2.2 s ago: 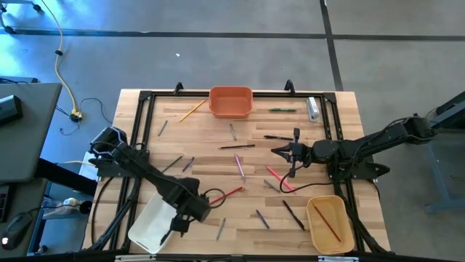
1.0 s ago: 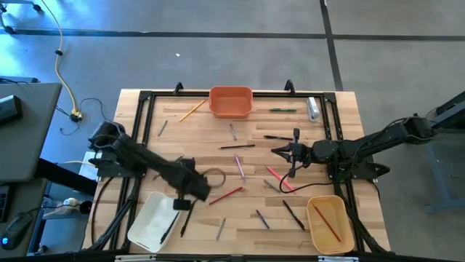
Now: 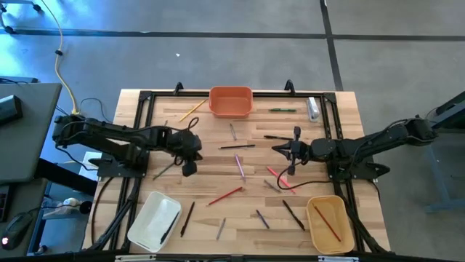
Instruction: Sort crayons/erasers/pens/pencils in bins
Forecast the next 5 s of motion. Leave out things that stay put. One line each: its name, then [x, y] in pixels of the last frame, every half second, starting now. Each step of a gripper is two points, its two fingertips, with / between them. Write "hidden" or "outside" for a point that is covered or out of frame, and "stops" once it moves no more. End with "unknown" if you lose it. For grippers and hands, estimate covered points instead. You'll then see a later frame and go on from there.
robot's left gripper: [203, 158]/[203, 158] [205, 150]/[205, 150] [199, 153]/[199, 154] [187, 158]/[191, 162] [189, 160]/[192, 164] [191, 160]/[192, 161] [203, 153]/[203, 153] [224, 121]/[224, 121] [240, 96]/[240, 96] [242, 98]/[242, 99] [242, 98]/[243, 99]

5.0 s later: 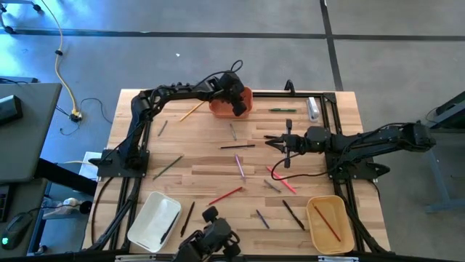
pink pencil: [282, 180] [282, 180] [282, 180] [282, 180] [282, 180] [282, 180] [282, 180] [282, 180] [283, 178] [283, 176] [294, 186]
robot's left gripper: [242, 98]/[243, 99] [245, 94]/[245, 95] [246, 108]/[246, 108] [228, 130]/[228, 130] [212, 142]/[212, 142] [206, 146]/[206, 146] [206, 145]/[206, 145] stops
robot's right gripper: [265, 143]/[265, 143] [265, 143]/[265, 143] [266, 140]/[266, 140] [267, 135]/[267, 135] [273, 137]/[273, 137] [277, 152]/[277, 152] [279, 172]/[279, 172] [275, 177]/[278, 173] [278, 173]/[278, 173] [278, 172]/[279, 171] [286, 177]/[287, 176]

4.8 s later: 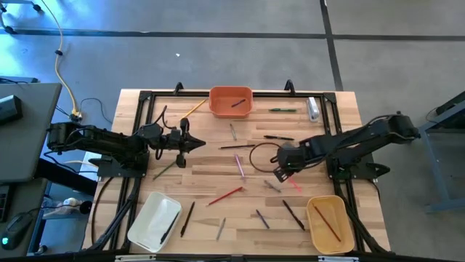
pink pencil: [288, 177] [302, 199] [328, 224] [325, 221] stops
robot's left gripper: [206, 143]/[206, 143] [206, 142]/[206, 142] [206, 142]/[206, 142] [206, 143]/[206, 143] [206, 143]/[206, 143] [206, 143]/[206, 143] [206, 143]/[206, 143] [206, 144]/[206, 144] [209, 145]/[209, 145] [192, 157]/[192, 157] [191, 154]/[191, 154]
robot's right gripper: [283, 172]/[284, 171] [296, 194]/[297, 193] [326, 213]/[327, 212] [320, 210]/[321, 209] [324, 217]/[327, 213] [323, 218]/[324, 216] [292, 200]/[292, 200] [270, 165]/[270, 165] [268, 147]/[268, 147] [270, 133]/[270, 133] [267, 128]/[267, 128]

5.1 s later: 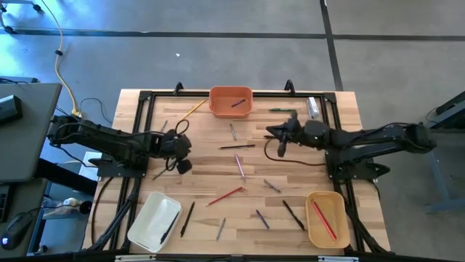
light purple pen: [240, 168] [240, 168] [240, 168] [240, 168] hidden hidden hidden [211, 146] [216, 144] stops
robot's left gripper: [190, 151]/[190, 151] [190, 147]/[190, 147] [197, 155]/[197, 155] [198, 153]/[198, 153] [201, 154]/[201, 154] [201, 158]/[201, 158] [201, 161]/[201, 161] [200, 146]/[200, 146] [211, 137]/[211, 142] [220, 137]/[220, 145] [222, 143]/[221, 144]
robot's right gripper: [265, 128]/[265, 128] [247, 139]/[247, 139] [238, 155]/[239, 155] [240, 173]/[247, 170] [244, 175]/[249, 173] [246, 174]/[247, 174] [215, 166]/[216, 165] [221, 146]/[222, 145] [219, 149]/[219, 148] stops

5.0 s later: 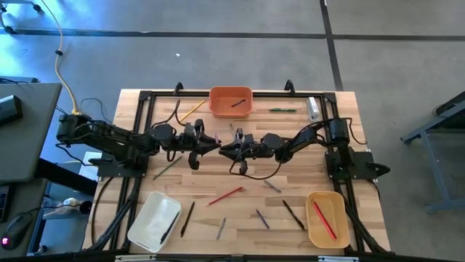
light purple pen: [217, 143] [214, 141] hidden hidden hidden hidden [163, 221] stops
robot's left gripper: [222, 143]/[221, 144] [215, 139]/[215, 140] [195, 163]/[195, 164] [169, 203]/[169, 203] [160, 213]/[161, 214] [160, 216]/[162, 217] [154, 217]/[156, 220] [180, 194]/[180, 194] [207, 167]/[207, 167] [201, 140]/[201, 140] [199, 131]/[199, 131]
robot's right gripper: [219, 152]/[219, 149] [218, 158]/[218, 149] [231, 157]/[231, 157] [246, 154]/[246, 154] [246, 157]/[246, 157] [246, 157]/[246, 157] [246, 157]/[246, 157] [247, 166]/[247, 166] [247, 165]/[247, 165] [248, 164]/[248, 164] [267, 175]/[270, 170]

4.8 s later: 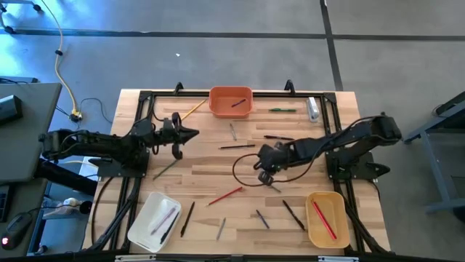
robot's right gripper: [262, 168]/[263, 167] [271, 185]/[276, 179] [271, 189]/[276, 184] [273, 187]/[274, 186] [263, 184]/[263, 184] [239, 153]/[240, 153] [232, 102]/[233, 101] [230, 99]/[230, 99] [230, 102]/[231, 101] [228, 100]/[230, 97] [221, 98]/[221, 98]

